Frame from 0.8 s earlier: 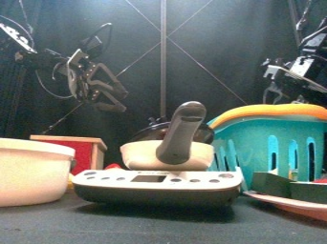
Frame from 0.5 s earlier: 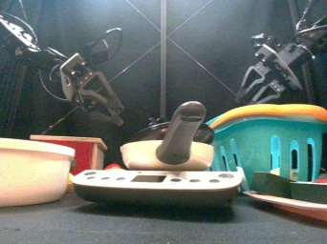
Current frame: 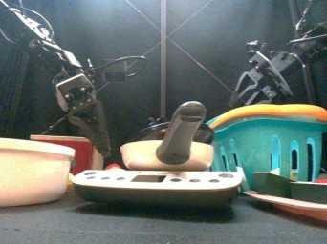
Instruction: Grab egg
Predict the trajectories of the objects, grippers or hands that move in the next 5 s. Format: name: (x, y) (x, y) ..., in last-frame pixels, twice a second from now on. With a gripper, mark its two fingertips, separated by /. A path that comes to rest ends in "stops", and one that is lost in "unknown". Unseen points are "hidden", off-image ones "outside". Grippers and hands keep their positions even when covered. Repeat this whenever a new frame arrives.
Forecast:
left gripper: (109, 153)/(105, 156) (109, 174)/(104, 172) (115, 174)/(109, 172) (117, 177)/(111, 174) (118, 181)/(111, 178) (120, 181)/(110, 179) (122, 182)/(110, 180) (123, 182)/(107, 180) (123, 182)/(103, 181) (124, 182)/(100, 181) (122, 179)/(98, 177)
right gripper: (231, 104)/(242, 111) (230, 110)/(239, 114) (234, 111)/(243, 116) (236, 113)/(245, 118) (237, 114)/(247, 119) (238, 115)/(248, 120) (239, 117)/(249, 121) stops

